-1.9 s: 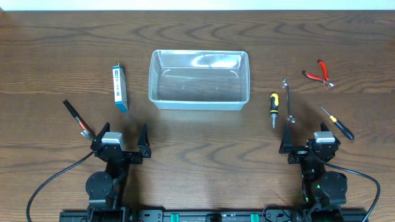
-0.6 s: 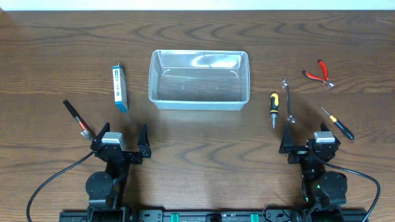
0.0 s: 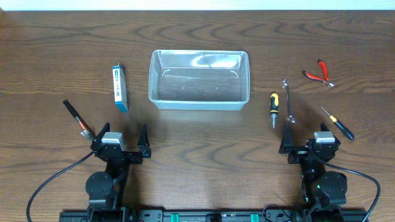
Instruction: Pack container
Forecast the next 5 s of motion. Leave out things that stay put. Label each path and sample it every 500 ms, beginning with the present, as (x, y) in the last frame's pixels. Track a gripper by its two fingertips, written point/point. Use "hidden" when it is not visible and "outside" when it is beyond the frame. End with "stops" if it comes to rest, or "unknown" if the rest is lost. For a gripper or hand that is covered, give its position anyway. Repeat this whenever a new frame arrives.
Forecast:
robot's left gripper: (112, 124)/(144, 126) (112, 124)/(144, 126) (113, 127)/(144, 128) (104, 132)/(138, 130) (105, 129)/(138, 126) (105, 129)/(138, 126) (105, 129)/(138, 126) (105, 129)/(138, 126) (105, 132)/(138, 128) stops
robot's right gripper: (286, 124)/(321, 123) (286, 124)/(320, 123) (282, 127)/(314, 126) (282, 107)/(316, 105) (269, 98)/(299, 101) (262, 105)/(290, 109) (262, 110)/(289, 114) stops

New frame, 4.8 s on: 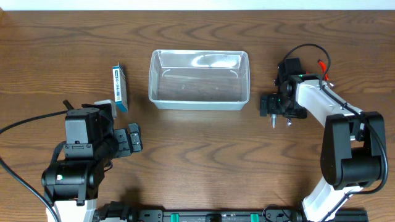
stubby yellow and black screwdriver: (274, 109) (274, 109) (274, 109) (274, 109) (274, 109) (272, 109) (271, 109) (271, 109) (272, 83) (231, 68) (208, 83)
robot's right gripper: (264, 113)/(291, 115) (257, 111)/(284, 109) (254, 111)/(281, 108) (254, 113)/(281, 110) (260, 111)/(280, 111) (264, 111)/(276, 111) (267, 111)/(273, 111) (268, 111)/(273, 111) (271, 80)/(277, 80) (221, 62)/(223, 57) (206, 95)/(207, 91)

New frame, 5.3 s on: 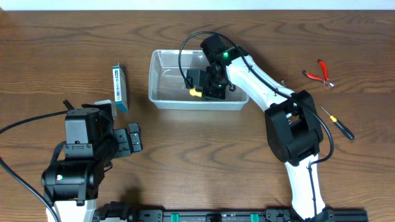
silver wrench: (286, 102) (286, 102) (286, 102) (286, 102) (286, 102) (286, 102) (286, 102) (283, 102) (282, 102) (280, 103) (238, 81)
robot's right gripper: (205, 100)/(206, 89) (202, 92)/(208, 69) (281, 52)/(315, 49) (277, 87)/(306, 88) (271, 100)/(298, 101) (274, 101)/(291, 101) (278, 101)/(287, 101) (281, 101)/(282, 101) (282, 101)/(282, 101) (282, 98)/(282, 98) (242, 61)/(242, 61)

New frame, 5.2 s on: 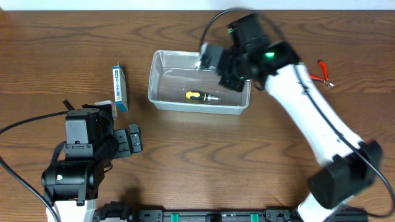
silver wrench: (222, 72) (211, 97) (210, 101) stops
robot's right gripper: (217, 75)/(217, 75) (208, 99)/(208, 99) (207, 102)/(207, 92) (242, 41)/(272, 27) (298, 22)/(323, 42) (307, 47)/(311, 75) (305, 65)/(305, 91) (314, 67)/(313, 93) (319, 72)/(317, 98) (314, 57)/(327, 81) (304, 69)/(331, 59)

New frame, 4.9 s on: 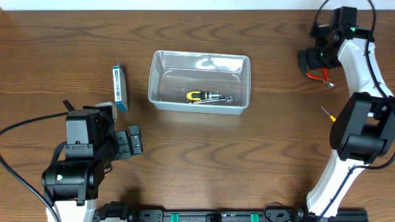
red-handled pliers: (320, 75) (320, 75) (320, 75) (319, 76) (319, 77) (318, 79) (315, 81) (301, 72) (257, 53) (224, 79) (223, 89)
robot's right gripper: (302, 67)/(330, 61) (310, 79)/(330, 59) (306, 93)/(320, 75) (309, 89)/(317, 79) (310, 88)/(315, 80) (312, 85)/(313, 84) (312, 85)/(312, 84) (298, 74)/(299, 73) (243, 57)/(243, 56) (218, 86)/(219, 85) (217, 97)/(220, 87)

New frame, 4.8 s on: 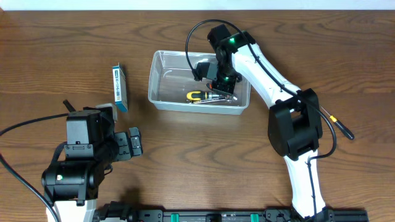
robot's left gripper: (105, 138)/(139, 134) (103, 137)/(137, 134) (92, 130)/(130, 129) (94, 130)/(132, 129) (97, 129)/(134, 129) (98, 134)/(135, 134) (98, 135)/(135, 135) stops
robot's right gripper: (218, 94)/(219, 90) (220, 91)/(229, 69) (329, 76)/(372, 69) (326, 128)/(368, 133) (329, 118)/(367, 116) (323, 112)/(351, 100) (325, 124)/(348, 113) (328, 139)/(352, 129) (330, 140)/(354, 129) (330, 135)/(354, 123) (328, 133)/(352, 121)

